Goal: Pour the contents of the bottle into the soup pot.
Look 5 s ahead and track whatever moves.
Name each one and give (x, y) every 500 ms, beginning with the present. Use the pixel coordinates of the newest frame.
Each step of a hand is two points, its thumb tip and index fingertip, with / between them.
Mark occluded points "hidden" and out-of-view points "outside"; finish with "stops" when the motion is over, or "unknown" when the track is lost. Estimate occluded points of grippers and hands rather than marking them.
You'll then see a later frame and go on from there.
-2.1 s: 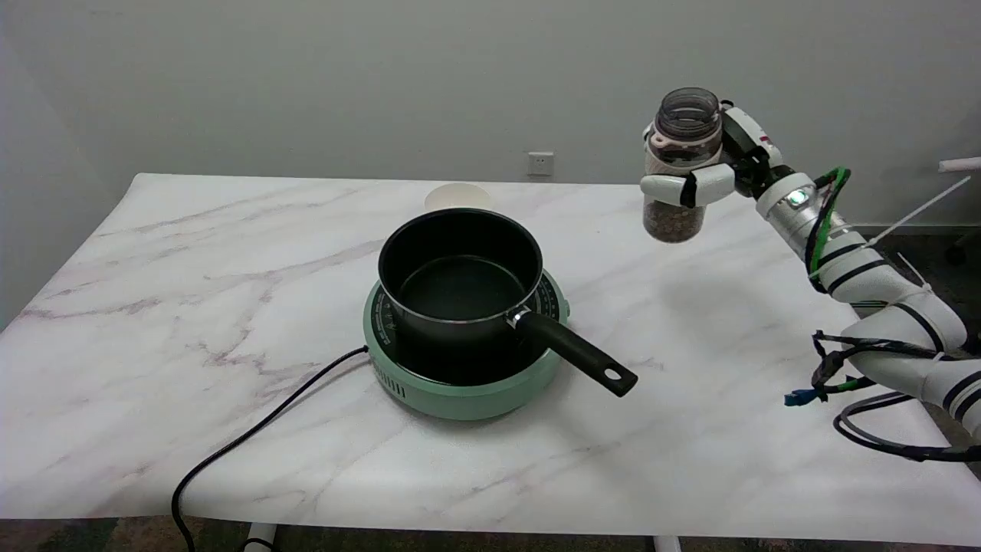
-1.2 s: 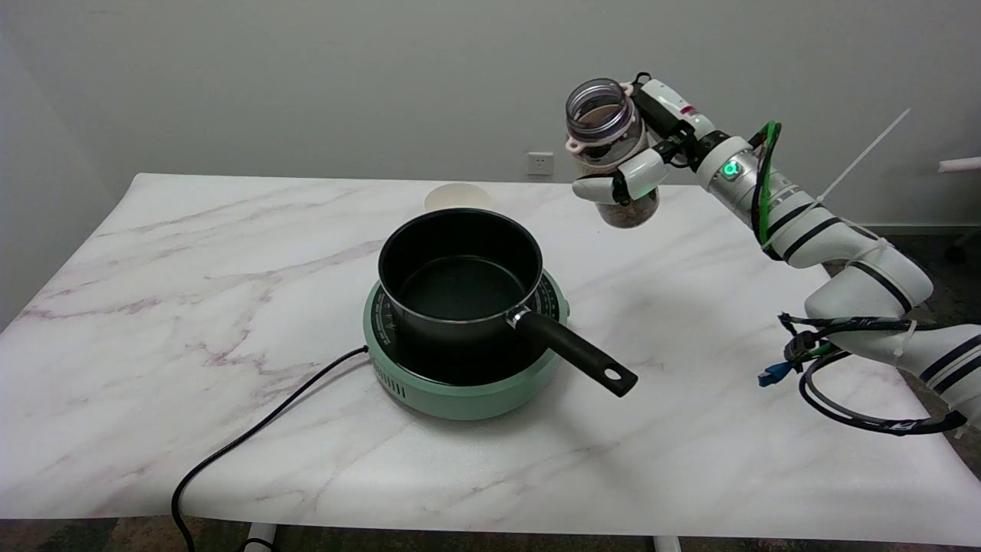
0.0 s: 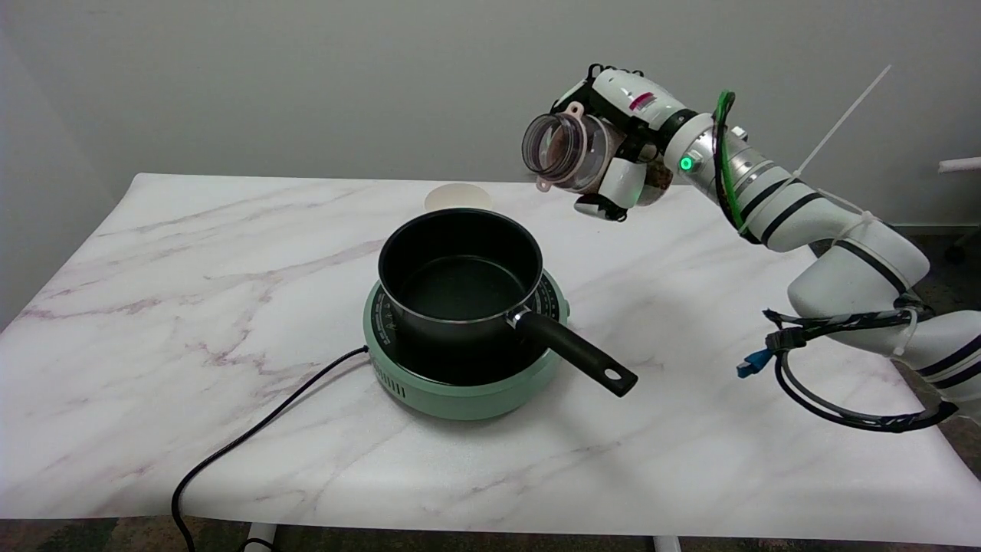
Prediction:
clear plastic bottle: (595, 158) (584, 155) (566, 158) (558, 161) (562, 168) (571, 172) (579, 172) (576, 161) (553, 149) (539, 138) (528, 125)
five-fingered robot hand: (576, 205)/(556, 117) (572, 202)/(547, 117) (556, 205)/(526, 120) (552, 212)/(514, 125) (558, 222)/(514, 138) (569, 227)/(520, 148) (579, 227)/(526, 155) (576, 217)/(521, 147) (554, 210)/(498, 137) (542, 201)/(482, 128) (533, 192)/(469, 119)

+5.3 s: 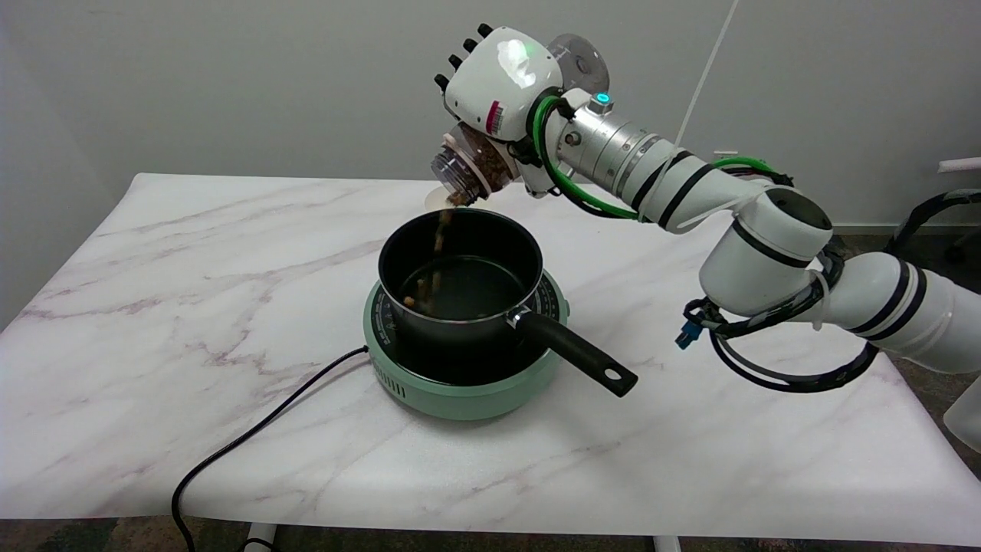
clear plastic bottle: (521, 118) (520, 120) (524, 115) (532, 104) (534, 100) (537, 96) (542, 92) (547, 90) (551, 89) (552, 90) (554, 102)
five-fingered robot hand: (527, 187)/(461, 113) (526, 189)/(460, 115) (530, 186)/(464, 110) (537, 178)/(471, 103) (540, 174)/(473, 99) (543, 171)/(476, 96) (547, 168)/(480, 94) (551, 166)/(483, 94) (556, 164)/(487, 95) (556, 165)/(487, 96) (558, 174)/(491, 106)

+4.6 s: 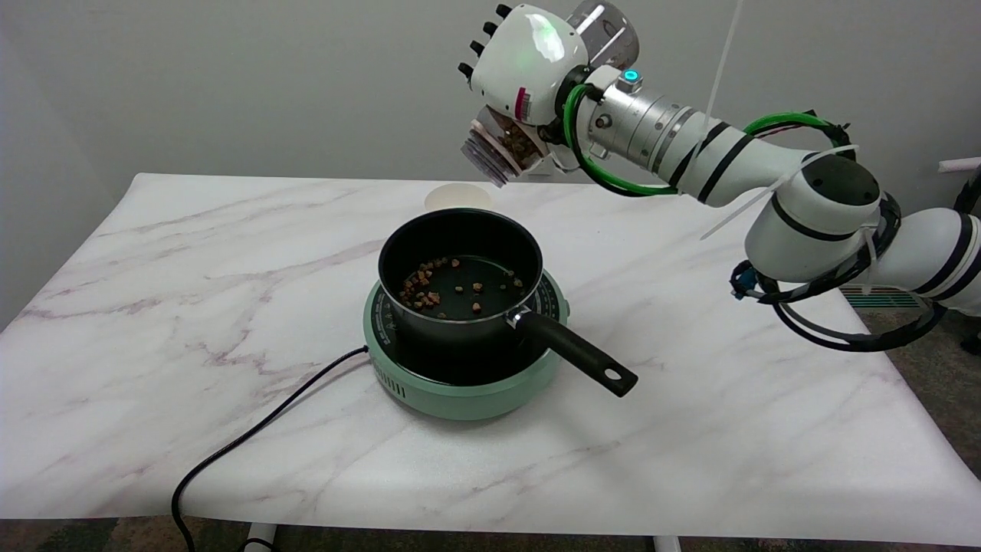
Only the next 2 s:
clear plastic bottle: (552, 90) (554, 105) (558, 119) (560, 128) (564, 124)
five-fingered robot hand: (556, 166)/(487, 97) (559, 176)/(491, 108) (563, 188)/(496, 121) (565, 197)/(499, 131) (570, 193)/(501, 129)

